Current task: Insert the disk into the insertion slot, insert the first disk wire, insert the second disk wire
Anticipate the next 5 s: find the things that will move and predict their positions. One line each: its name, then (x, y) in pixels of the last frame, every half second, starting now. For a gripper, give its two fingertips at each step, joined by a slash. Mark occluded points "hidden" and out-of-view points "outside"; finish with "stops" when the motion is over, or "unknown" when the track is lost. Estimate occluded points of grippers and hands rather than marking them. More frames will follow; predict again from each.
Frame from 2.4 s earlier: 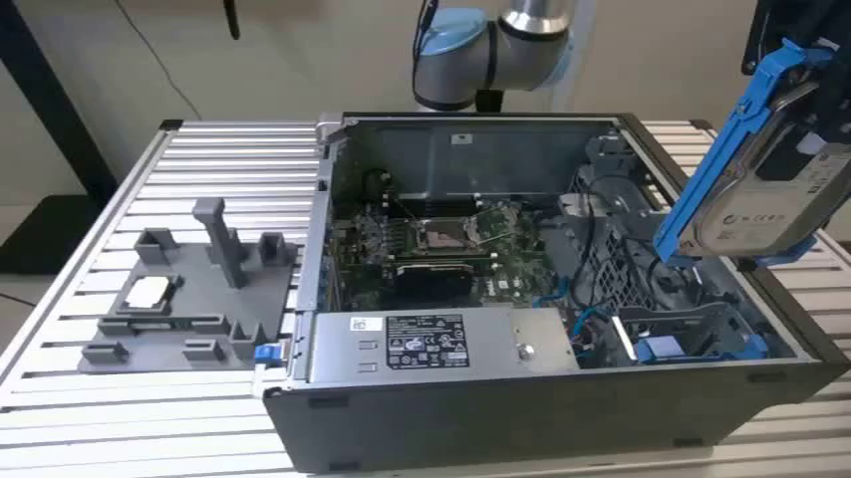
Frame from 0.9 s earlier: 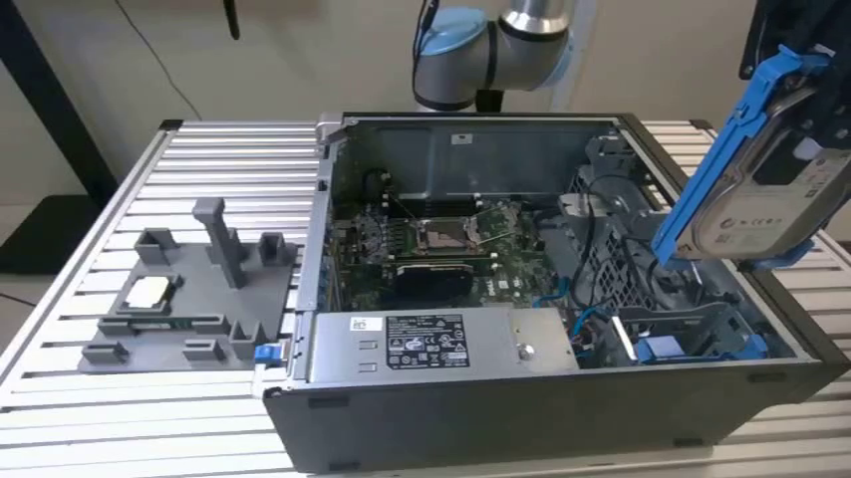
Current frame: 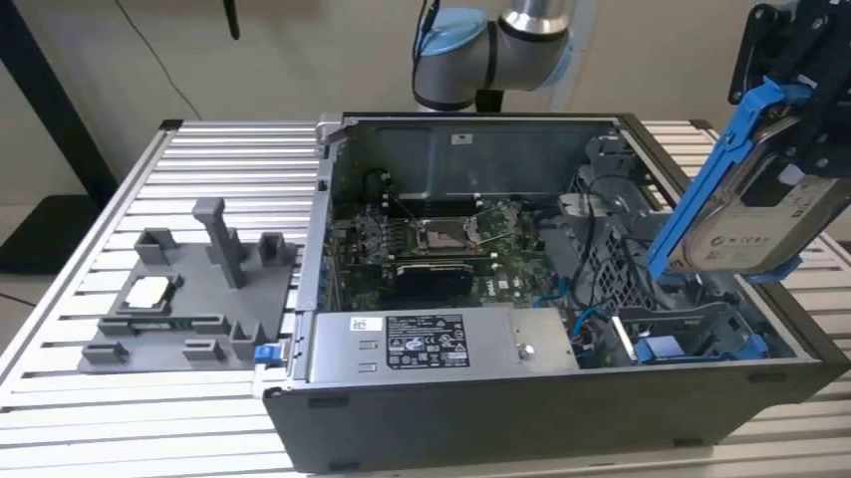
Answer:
hard disk in blue caddy: (770, 186) (764, 194) (758, 203) (752, 212) (747, 218) (743, 223) (741, 226) (741, 227) (737, 233) (733, 239) (729, 244)
gripper: (733, 182)/(754, 203) (728, 191)/(748, 212) (723, 201)/(743, 222) (719, 209)/(738, 230) (715, 215)/(734, 236) (712, 219)/(730, 241) (710, 222)/(728, 244) (710, 223)/(728, 244) (708, 226)/(725, 248) (704, 231)/(721, 253) (702, 237)/(719, 259)

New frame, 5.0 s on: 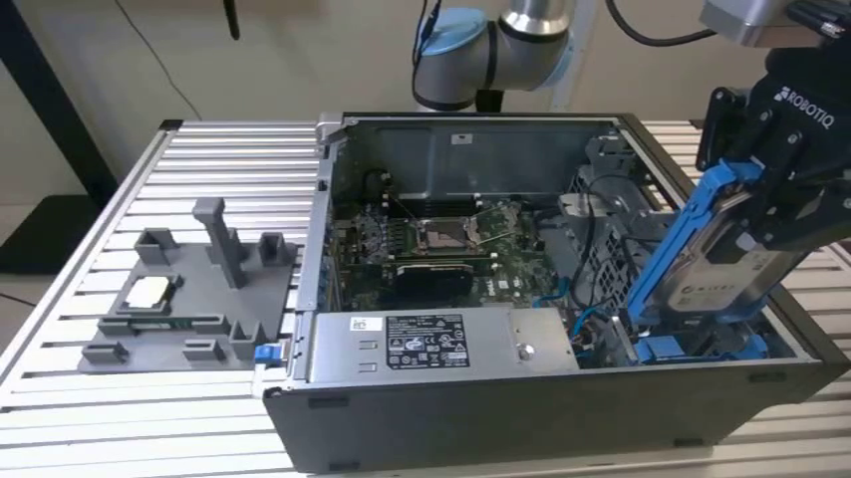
hard disk in blue caddy: (729, 244) (724, 252) (720, 260) (716, 268) (712, 274) (709, 279) (708, 281) (706, 282) (703, 287) (698, 296) (691, 308)
gripper: (702, 237)/(719, 259) (700, 244)/(716, 265) (696, 251)/(712, 273) (692, 259)/(708, 281) (687, 267)/(702, 288) (684, 271)/(699, 293) (683, 273)/(698, 295) (682, 274)/(697, 296) (679, 279)/(693, 301) stops

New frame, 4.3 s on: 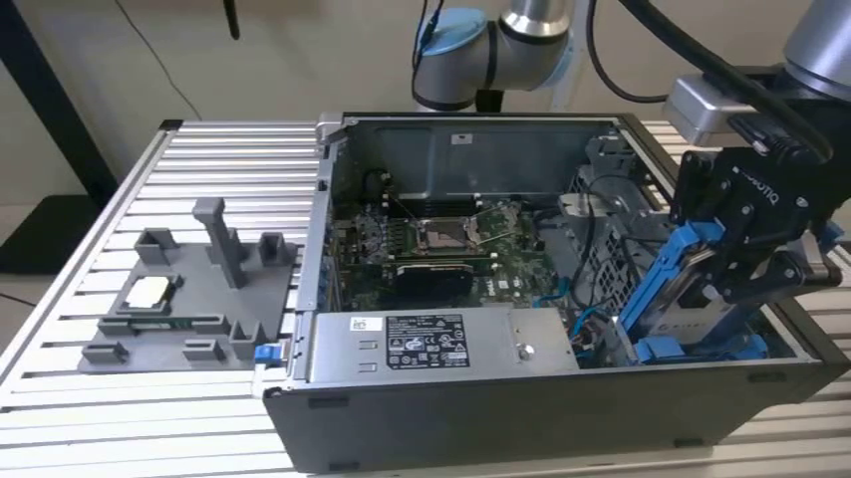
hard disk in blue caddy: (701, 291) (694, 303) (672, 340) (666, 347) stops
gripper: (677, 282)/(691, 303) (676, 281)/(690, 303) (675, 279)/(692, 305) (680, 268)/(700, 297) (692, 250)/(713, 279) (693, 247)/(715, 276) (696, 244)/(718, 273) (685, 237)/(706, 264) stops

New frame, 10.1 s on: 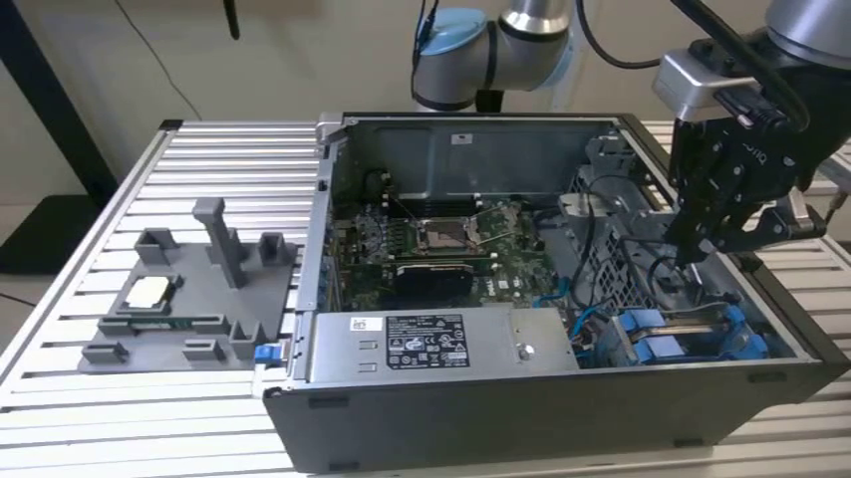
gripper: (675, 240)/(689, 259) (679, 233)/(693, 252) (680, 235)/(694, 254) (680, 241)/(694, 260) (680, 245)/(691, 260) (683, 249)/(688, 257) (683, 250)/(689, 258) (688, 264)/(694, 273) (694, 279)/(700, 288) (699, 288)/(705, 297) (701, 294)/(707, 302)

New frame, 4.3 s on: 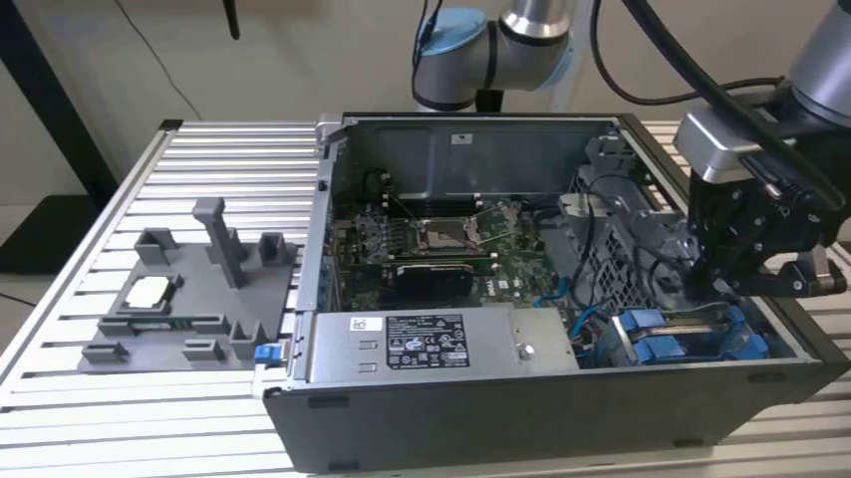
gripper: (697, 285)/(703, 294) (700, 292)/(707, 301) (703, 295)/(709, 304) (709, 297)/(715, 306) (710, 300)/(716, 308) (707, 297)/(713, 306) (706, 299)/(711, 308) (705, 301)/(710, 310) (703, 304)/(708, 313) (700, 301)/(709, 318) (705, 293)/(715, 309)

